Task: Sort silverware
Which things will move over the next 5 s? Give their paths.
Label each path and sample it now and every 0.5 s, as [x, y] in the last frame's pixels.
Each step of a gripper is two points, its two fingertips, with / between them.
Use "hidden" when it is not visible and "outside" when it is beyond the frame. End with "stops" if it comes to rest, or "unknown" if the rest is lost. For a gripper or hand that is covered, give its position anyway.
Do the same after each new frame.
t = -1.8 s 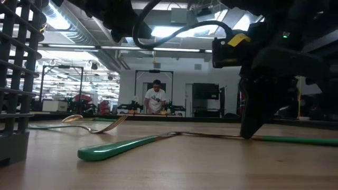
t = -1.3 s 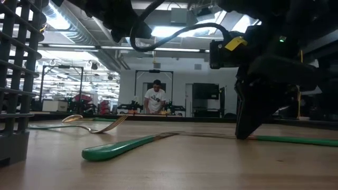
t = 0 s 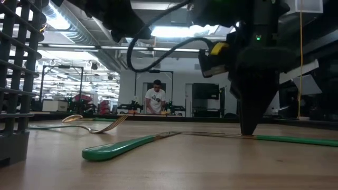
green-handled knife: [256, 138] [256, 138] [255, 137] [251, 133] [234, 118] [203, 93] [171, 52] [158, 32] [145, 22] stops
robot's left gripper: [150, 37]/[150, 33] [148, 39]/[148, 36] [135, 23]/[134, 19] [130, 26]/[130, 22] [130, 25]/[130, 21] [122, 7]/[122, 2] [115, 4]/[116, 0] [115, 8]/[117, 5] [123, 17]/[125, 15] [130, 6]/[133, 1] [130, 4]/outside
robot's right gripper: [247, 128]/[245, 128] [252, 142]/[250, 141] [251, 143]/[250, 142] [242, 127]/[241, 126] [235, 121]/[234, 120] [192, 87]/[192, 87] [171, 46]/[172, 45] [155, 24]/[156, 23] [142, 14]/[143, 14] [138, 13]/[140, 13] [138, 13]/[139, 13]

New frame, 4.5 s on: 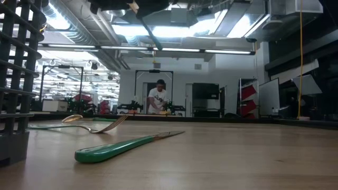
green-handled knife: [144, 24] [144, 23] [140, 25] [119, 16] [90, 2] hidden hidden hidden hidden hidden hidden
robot's left gripper: [129, 7]/[133, 2] [130, 4]/outside [131, 4]/[131, 4] [126, 2]/[126, 2] outside outside outside outside outside outside outside
robot's right gripper: [138, 13]/[140, 13] [138, 13]/[139, 13] [138, 13]/[139, 13] [146, 16]/[150, 14] [177, 41]/[178, 39] [186, 61]/[188, 60] [195, 84]/[196, 84] [191, 88]/[192, 90] [191, 88]/[192, 90] [191, 88]/[192, 90] [193, 86]/[192, 87]

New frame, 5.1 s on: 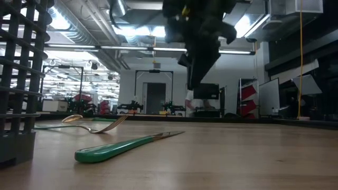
green-handled knife: [128, 145] [128, 145] [128, 145] [128, 145] [129, 144] [129, 144] [129, 144] [129, 144] [127, 144] [138, 141] [161, 138]
robot's right gripper: [192, 82]/[190, 84] [175, 64]/[169, 66] [153, 90]/[146, 89] [148, 126]/[141, 124] [145, 121]/[139, 118] [149, 118]/[142, 115] [148, 118]/[140, 115] [151, 126]/[142, 123] [152, 134]/[143, 131] [164, 140]/[157, 137] [186, 142]/[180, 140]

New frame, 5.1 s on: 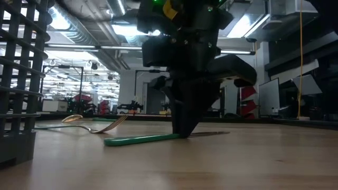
green-handled knife: [165, 137] [178, 133] [182, 130] [180, 129] [178, 129] stops
robot's right gripper: [188, 142]/[183, 140] [193, 133]/[188, 132] [192, 128]/[188, 127] [189, 127]/[186, 126] [184, 122]/[181, 121] [181, 113]/[178, 112] [181, 113]/[176, 111] [182, 121]/[177, 119] [186, 130]/[183, 129] [185, 130]/[185, 130] [183, 127]/[181, 126]

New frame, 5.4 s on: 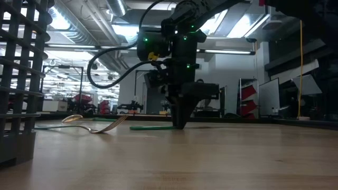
green-handled knife: [177, 128] [177, 128] [177, 128] [177, 128] [176, 128] [176, 128] [176, 128] [174, 127] [169, 126] [171, 125] [173, 121]
robot's right gripper: [181, 125]/[177, 123] [181, 128]/[178, 127] [181, 128]/[179, 128] [175, 123]/[173, 122] [178, 123]/[176, 123] [179, 123]/[176, 122] [181, 131]/[178, 130] [181, 132]/[180, 132] [171, 122]/[170, 122] [172, 120]/[171, 120] [172, 119]/[171, 118]

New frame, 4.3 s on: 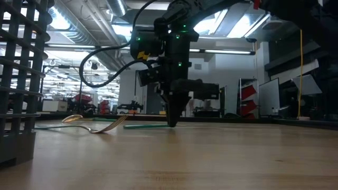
green-handled knife: [171, 126] [173, 123] [173, 119] [173, 116] [171, 108] [155, 79] [150, 70] [144, 66] [138, 59] [132, 52] [128, 47]
robot's left gripper: outside outside outside outside outside outside [73, 20]/[74, 16] [77, 32]/[77, 28] [90, 36]/[93, 30] [100, 39]/[104, 32] [114, 50]/[117, 44]
robot's right gripper: [172, 122]/[171, 121] [172, 119]/[171, 118] [173, 116]/[171, 115] [173, 113]/[172, 112] [172, 104]/[171, 103] [157, 77]/[156, 76] [151, 65]/[151, 64] [148, 64]/[147, 63] [140, 52]/[139, 51] [139, 43]/[138, 41] [137, 41]/[136, 39]

